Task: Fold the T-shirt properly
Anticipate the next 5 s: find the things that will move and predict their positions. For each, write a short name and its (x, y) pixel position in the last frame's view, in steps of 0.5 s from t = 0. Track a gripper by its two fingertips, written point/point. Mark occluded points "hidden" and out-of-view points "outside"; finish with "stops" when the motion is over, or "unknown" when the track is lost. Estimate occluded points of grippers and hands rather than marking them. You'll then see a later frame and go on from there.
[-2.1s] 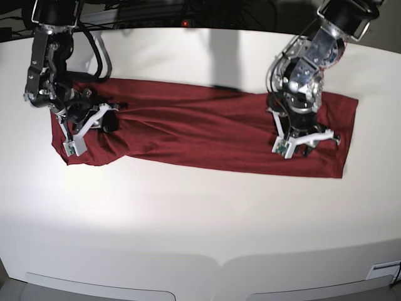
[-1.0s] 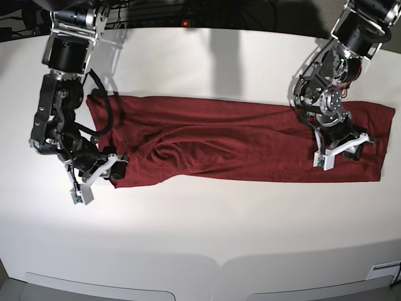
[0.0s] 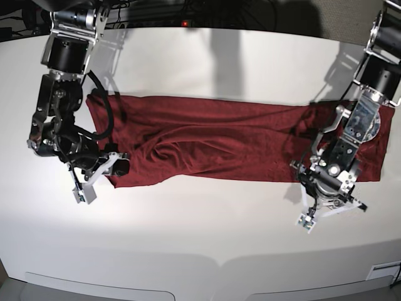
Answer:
robot's left gripper: (325, 199)/(317, 194) (330, 214)/(306, 198) (341, 214)/(317, 199) outside/(383, 178) (390, 164)/(373, 164) (383, 162)/(366, 163) (398, 158)/(380, 156) (380, 146)/(363, 146) (386, 136)/(371, 139) (373, 136)/(358, 139) (368, 137)/(354, 141)
robot's right gripper: (129, 175)/(122, 177) (129, 174)/(123, 175) (134, 177)/(127, 178) (137, 174)/(131, 175) (140, 175)/(134, 176) (142, 136)/(135, 140) (167, 88)/(159, 93) (191, 71)/(184, 78) stops

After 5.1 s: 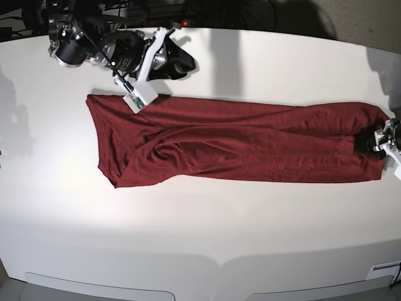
dark red T-shirt: (235, 142) (231, 142) (222, 142) (209, 142) (202, 142) (198, 142) (194, 142) stops
robot's left gripper: (367, 137)/(355, 141) (360, 143)/(359, 144) (350, 165)/(349, 165) (305, 167)/(305, 167) (287, 172)/(286, 172) (283, 170)/(281, 169) (235, 161)/(233, 161) (220, 163)/(206, 158) (194, 152)/(180, 141) (278, 173)/(264, 162) (275, 170)/(259, 162)
robot's right gripper: (193, 70)/(187, 77) (193, 69)/(186, 76) (192, 72)/(185, 79) (189, 73)/(182, 81) (191, 85)/(184, 93) (190, 107)/(182, 114) stops

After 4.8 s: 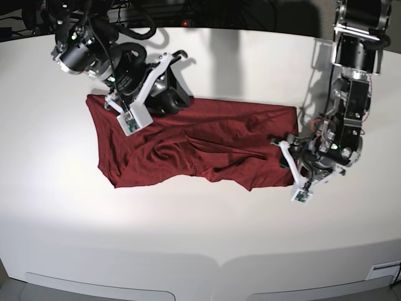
dark red T-shirt: (194, 142) (194, 142) (194, 142) (193, 143) (193, 143) (193, 143) (193, 143) (196, 143) (200, 144) (228, 147) (246, 147)
robot's left gripper: (295, 170)/(279, 162) (262, 173)/(246, 166) (220, 177)/(203, 170) (186, 211)/(171, 200) (184, 242)/(167, 229) (204, 232)/(187, 218) (230, 176)/(214, 163) (244, 156)/(229, 144) (243, 156)/(228, 143) (270, 175)/(254, 164) (330, 165)/(313, 156)
robot's right gripper: (192, 105)/(184, 112) (192, 104)/(184, 111) (192, 103)/(184, 110) (192, 103)/(184, 110) (154, 131)/(145, 136) (90, 149)/(68, 151) (101, 148)/(86, 144) (136, 148)/(121, 145) (131, 154)/(130, 154) (193, 188)/(192, 188) (262, 174)/(260, 175)

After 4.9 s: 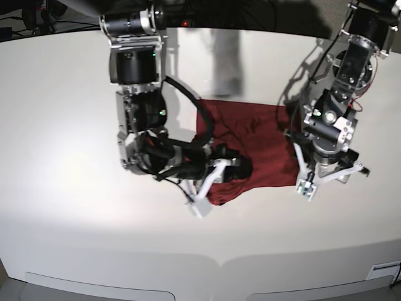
dark red T-shirt: (245, 147) (249, 147) (254, 146) (255, 145) (254, 145) (254, 145) (254, 145) (254, 145) (259, 146) (263, 143) (263, 143)
robot's left gripper: (328, 174)/(311, 165) (310, 145)/(294, 134) (337, 145)/(323, 134) (340, 157)/(324, 148) (235, 172)/(214, 157) (226, 157)/(209, 146) (233, 158)/(222, 151) (247, 164)/(246, 163) (309, 160)/(308, 159) (320, 144)/(319, 144) (327, 153)/(311, 146)
robot's right gripper: (257, 178)/(256, 178) (281, 166)/(280, 167) (304, 170)/(297, 175) (286, 201)/(278, 207) (192, 180)/(184, 184) (132, 158)/(125, 161) (137, 157)/(130, 161) (137, 156)/(130, 160) (137, 156)/(130, 159) (137, 156)/(131, 160) (172, 182)/(157, 189)

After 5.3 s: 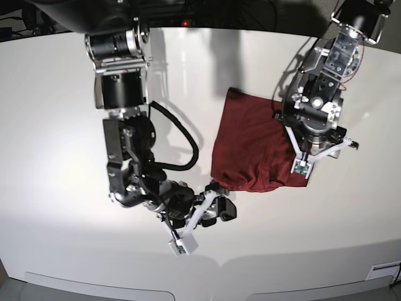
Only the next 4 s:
dark red T-shirt: (263, 143) (272, 141) (269, 134) (265, 129) (261, 124) (259, 121) stops
robot's left gripper: (318, 153)/(301, 146) (297, 137)/(280, 131) (298, 142)/(283, 134) (298, 142)/(283, 134) (299, 175)/(281, 167) (337, 128)/(316, 118) (352, 39)/(334, 30) outside outside
robot's right gripper: (237, 215)/(221, 223) (262, 156)/(250, 169) (241, 105)/(231, 120) (239, 90)/(229, 107) (217, 145)/(201, 163) (139, 91)/(120, 105) outside outside outside

